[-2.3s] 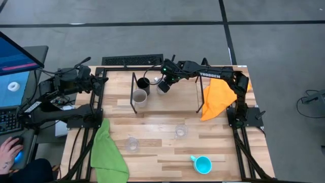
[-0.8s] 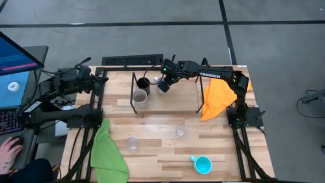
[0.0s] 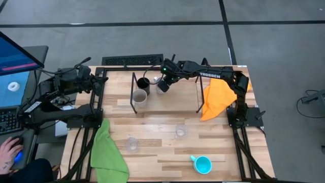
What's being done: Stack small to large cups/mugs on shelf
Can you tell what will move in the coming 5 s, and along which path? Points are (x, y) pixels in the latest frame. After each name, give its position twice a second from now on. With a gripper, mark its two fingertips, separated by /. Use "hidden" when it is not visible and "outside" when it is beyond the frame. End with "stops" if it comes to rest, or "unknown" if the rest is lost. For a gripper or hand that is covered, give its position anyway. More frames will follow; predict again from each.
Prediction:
robot's right gripper: (165, 80)/(166, 80) (165, 80)/(165, 80) (164, 81)/(165, 80) (164, 80)/(165, 80) (164, 80)/(165, 80) (165, 80)/(165, 80) (164, 82)/(164, 81) (163, 82)/(164, 81) (161, 84)/(164, 80) (162, 82)/(166, 77) (178, 90)/(182, 85)

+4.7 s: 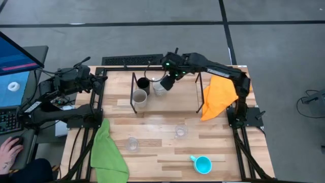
turquoise mug: (202, 164) (202, 164) (202, 164) (202, 164) (202, 164) (202, 164) (203, 163) (205, 167) (208, 172) (212, 177) (199, 166)
robot's left gripper: (108, 78)/(108, 78) (110, 81)/(110, 81) (109, 81)/(110, 82) (108, 81)/(111, 83) (108, 82)/(111, 84) (109, 84)/(111, 86) (108, 86)/(110, 88) (107, 88)/(109, 90) stops
robot's right gripper: (166, 81)/(170, 77) (189, 103)/(193, 97) (204, 146)/(209, 139) (208, 165)/(213, 158) (202, 171)/(204, 162) (199, 178)/(202, 170) (199, 175)/(201, 172) (195, 176)/(195, 176) (190, 172)/(190, 171) outside outside

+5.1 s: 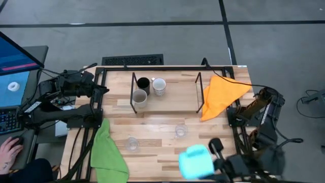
turquoise mug: (196, 163) (177, 120) (177, 107) (177, 105) (170, 117) (166, 122) (164, 119) hidden hidden hidden hidden
robot's right gripper: (199, 178)/(199, 177) (175, 131)/(175, 131) (176, 116)/(176, 116) (177, 113)/(177, 113) (170, 134)/(170, 133) (165, 133)/(165, 132) (169, 129)/(169, 129) (167, 122)/(167, 122) (167, 117)/(167, 116) (166, 116)/(166, 115) (164, 114)/(164, 114)

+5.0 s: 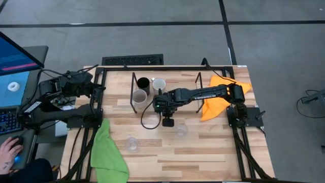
robot's right gripper: (164, 114)/(164, 114) (162, 111)/(162, 111) (161, 110)/(161, 110) (159, 111)/(159, 110) (160, 110)/(160, 108) (157, 113)/(158, 107) (154, 112)/(155, 105) (150, 111)/(152, 104) (150, 109)/(151, 101) (153, 121)/(152, 113) (160, 127)/(160, 127)

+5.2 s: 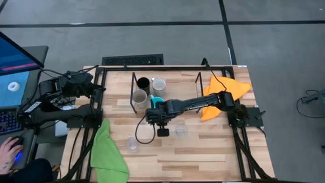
clear plastic cup: (181, 131) (181, 131) (181, 131) (181, 131) hidden (181, 131) (181, 131) (177, 135) (184, 142) (200, 150) (209, 155)
robot's right gripper: (159, 122)/(159, 122) (159, 116)/(159, 115) (160, 112)/(160, 112) (164, 114)/(164, 113) (185, 142)/(184, 135) (179, 147)/(179, 137) (181, 141)/(181, 134) (179, 139)/(179, 138) (181, 149)/(181, 149) outside (200, 140)/(200, 140)

